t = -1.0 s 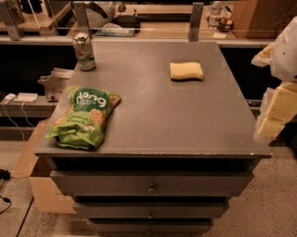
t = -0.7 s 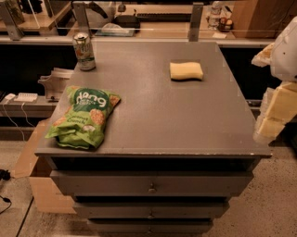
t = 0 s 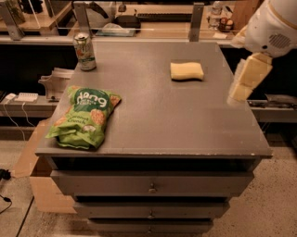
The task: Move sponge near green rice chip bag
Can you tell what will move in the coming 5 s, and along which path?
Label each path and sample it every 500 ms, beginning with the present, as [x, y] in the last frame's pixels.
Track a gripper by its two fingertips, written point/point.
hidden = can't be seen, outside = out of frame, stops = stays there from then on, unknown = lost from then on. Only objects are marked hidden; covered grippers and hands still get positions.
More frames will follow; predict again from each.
robot gripper: [233, 102]/[232, 44] [213, 94]/[216, 41] [211, 94]/[215, 42] [197, 88]/[209, 43] [184, 85]/[200, 46] [176, 84]/[194, 50] [173, 83]/[191, 50] [171, 82]/[188, 50] [169, 82]/[186, 52] [173, 79]/[181, 60] [171, 77]/[176, 61]

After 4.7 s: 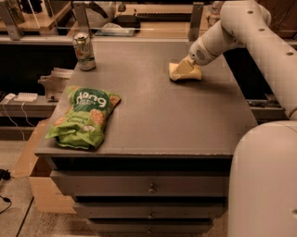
yellow sponge: [185, 72] [180, 70] [168, 71] [153, 76] [138, 83] [122, 91] [113, 99] [110, 101] [112, 103] [116, 105] [119, 106]
robot gripper: [174, 78]/[179, 62] [169, 76]/[174, 60] [161, 79]/[162, 61] [149, 85]/[147, 64] [135, 94]/[130, 72] [121, 103]/[114, 79] [112, 111]/[103, 87] [110, 113]/[101, 89] [112, 116]/[102, 84] [118, 119]/[107, 76] [128, 118]/[116, 71]

